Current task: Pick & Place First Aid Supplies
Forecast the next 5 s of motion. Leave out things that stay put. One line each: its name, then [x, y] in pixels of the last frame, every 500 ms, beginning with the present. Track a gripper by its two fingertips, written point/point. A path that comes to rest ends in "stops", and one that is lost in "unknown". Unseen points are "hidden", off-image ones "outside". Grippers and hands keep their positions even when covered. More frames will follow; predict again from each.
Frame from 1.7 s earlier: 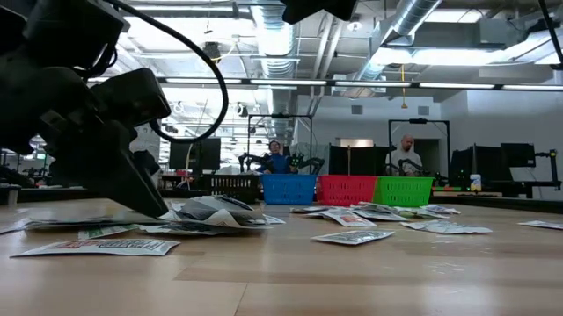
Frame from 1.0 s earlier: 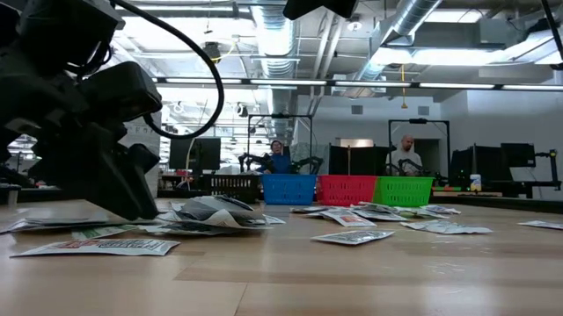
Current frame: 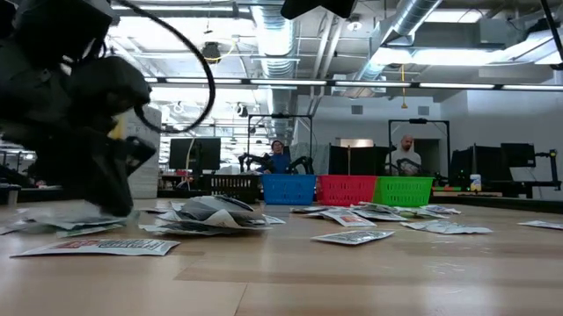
green and white packet: [95, 217] [145, 125] [174, 54] [193, 55] [213, 77] [221, 87] [229, 96] [215, 59] [203, 19] [213, 14] [210, 10]
green-striped packet with white back: [81, 216] [149, 124] [185, 57] [204, 60] [222, 81] [229, 90] [236, 99] [221, 61] [210, 23] [226, 29] [226, 31]
robot's left gripper: [131, 213]/[130, 213] [177, 114]/[176, 114] [186, 18]/[185, 17] [204, 44]/[203, 43] [221, 79]/[221, 78] [227, 104]/[228, 104] [238, 103]/[238, 102] [226, 42]/[226, 41] [216, 12]/[216, 11] [225, 4]/[224, 4] outside
robot's right gripper: [284, 1]/[286, 18] outside/[284, 17] outside/[283, 15] [267, 7]/[272, 20] [283, 48]/[286, 55] [301, 82]/[302, 83] [314, 104]/[314, 104] [267, 49]/[271, 57] outside/[236, 14] [230, 6]/[237, 21] [234, 14]/[241, 28]

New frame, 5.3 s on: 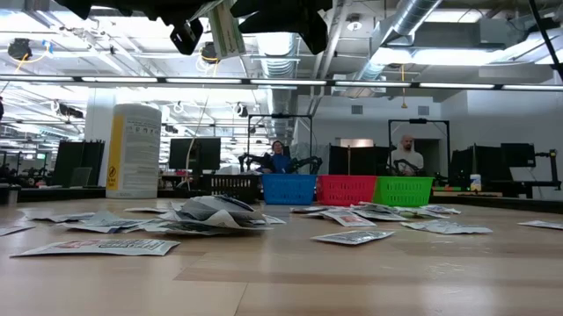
green and white packet: [209, 9] [208, 8] [208, 4] [208, 2] [208, 2] [209, 2] [216, 6] [226, 50] [226, 53] [228, 67] [233, 109]
green-striped packet with white back: [226, 31] [223, 20] [223, 12] [229, 17] [230, 17] [242, 36] [281, 77] [292, 104] [304, 136] [303, 178] [290, 212]
robot's left gripper: outside outside outside outside outside outside outside [232, 37]/[232, 36] [233, 41]/[233, 40] [234, 46]/[233, 45] [238, 101]/[238, 101]
robot's right gripper: [234, 14]/[241, 28] [241, 26]/[247, 39] [230, 7]/[236, 20] [230, 9]/[231, 12] [231, 9]/[231, 9] [244, 32]/[244, 32] [281, 73]/[281, 73] [292, 96]/[292, 96] [302, 144]/[302, 144] [305, 154]/[309, 159] [297, 156]/[304, 161]

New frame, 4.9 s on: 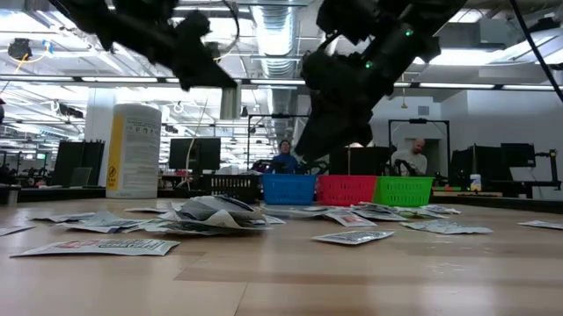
green and white packet: [230, 100] [243, 144] [245, 162] [244, 177] hidden hidden hidden hidden hidden hidden hidden
green-striped packet with white back: [290, 212] [290, 212] [290, 212] [290, 212] [290, 212] [290, 212] [290, 212] [288, 212] [280, 211] [272, 199] [250, 156]
robot's left gripper: [236, 86]/[236, 86] [248, 129]/[249, 129] [246, 148]/[248, 148] [236, 146]/[242, 144] [245, 93]/[248, 86] [238, 85]/[237, 73] [231, 62]/[224, 44] [221, 58]/[212, 37] [211, 72]/[204, 52] [203, 71]/[197, 53] [204, 73]/[198, 55]
robot's right gripper: [296, 154]/[303, 160] [301, 162]/[308, 164] [320, 177]/[325, 177] [314, 173]/[320, 173] [296, 158]/[301, 161] [278, 130]/[283, 138] [281, 152]/[288, 159] [257, 222]/[267, 221] [263, 220]/[271, 219] [259, 208]/[259, 209] [222, 143]/[222, 143]

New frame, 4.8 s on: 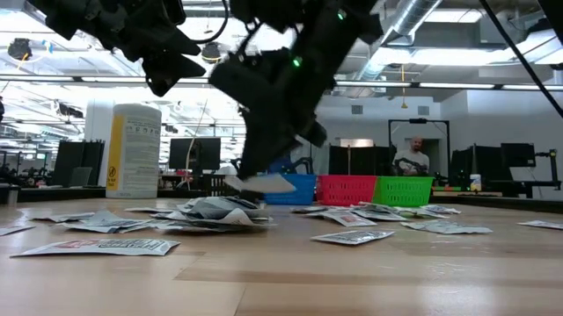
green-striped packet with white back: [261, 183] [233, 115] [209, 59] [203, 53] [198, 47] [195, 44] [194, 43] [194, 42] [206, 51] [223, 76] [227, 107]
robot's left gripper: [204, 73]/[198, 55] [204, 73]/[198, 54] [197, 70]/[183, 56] [189, 79]/[174, 66] [195, 70]/[181, 57] [199, 64]/[185, 51] [192, 59]/[191, 58] [192, 59]/[191, 58] [200, 67]/[199, 66] [216, 88]/[216, 88] [222, 116]/[222, 116]
robot's right gripper: [242, 179]/[242, 179] [207, 93]/[207, 93] [195, 41]/[195, 41] [196, 42]/[196, 42] [181, 31]/[181, 31] [181, 32]/[181, 32] [181, 32]/[181, 32] [187, 34]/[191, 44] [240, 30]/[248, 53] [271, 68]/[278, 77] [262, 110]/[270, 115]

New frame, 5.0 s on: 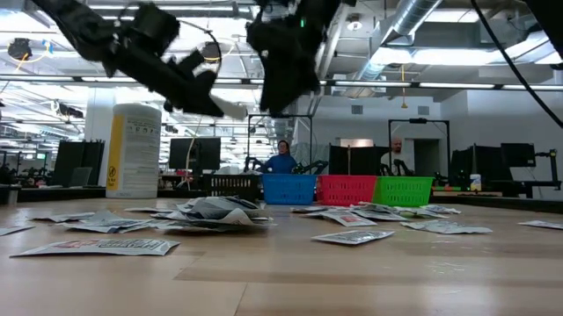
green-striped packet with white back: [227, 107] [230, 126] [233, 145] [229, 165] [223, 171] [223, 171] [226, 171] [228, 177] hidden hidden hidden
robot's left gripper: [222, 116]/[222, 116] [229, 143]/[230, 143] [229, 146]/[232, 146] [228, 153]/[234, 153] [224, 136]/[229, 135] [217, 153]/[215, 149] [222, 161]/[223, 163] [225, 159]/[227, 157] [214, 152]/[213, 142] [200, 103]/[194, 89] [166, 124]/[158, 108]
robot's right gripper: [262, 110]/[270, 115] [272, 141]/[279, 144] [271, 141]/[279, 144] [273, 141]/[281, 144] [273, 140]/[281, 144] [272, 138]/[280, 142] [273, 138]/[281, 142] [280, 151]/[288, 154] [262, 141]/[272, 146] [284, 148]/[294, 153] [351, 154]/[359, 154]

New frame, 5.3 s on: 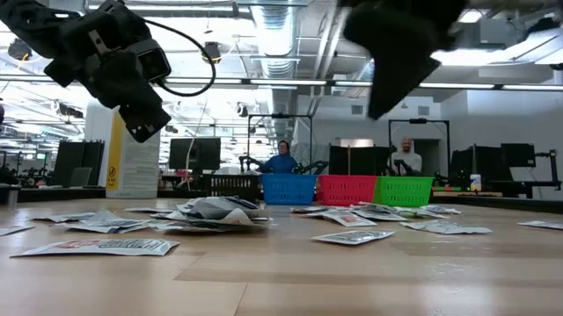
white packet with blue label: [373, 209] [373, 209] [373, 209] [373, 209] [373, 209] [373, 209] [371, 209] [363, 198] [350, 181] [288, 156] [235, 117]
long white printed packet: [380, 215] [380, 215] [380, 215] [380, 215] [380, 215] [380, 215] [379, 215] [375, 205] [368, 188] [311, 173] [271, 150]
robot's left gripper: [168, 120]/[159, 104] [183, 109]/[176, 94] [186, 109]/[179, 94] stops
robot's right gripper: [371, 121]/[380, 115] [403, 175]/[413, 170] [369, 183]/[376, 175] [396, 201]/[400, 196] [378, 202]/[382, 198] [369, 209]/[371, 205] [374, 211]/[377, 206] [376, 216]/[377, 214] [363, 183]/[363, 183] [302, 134]/[302, 134] [261, 73]/[261, 73]

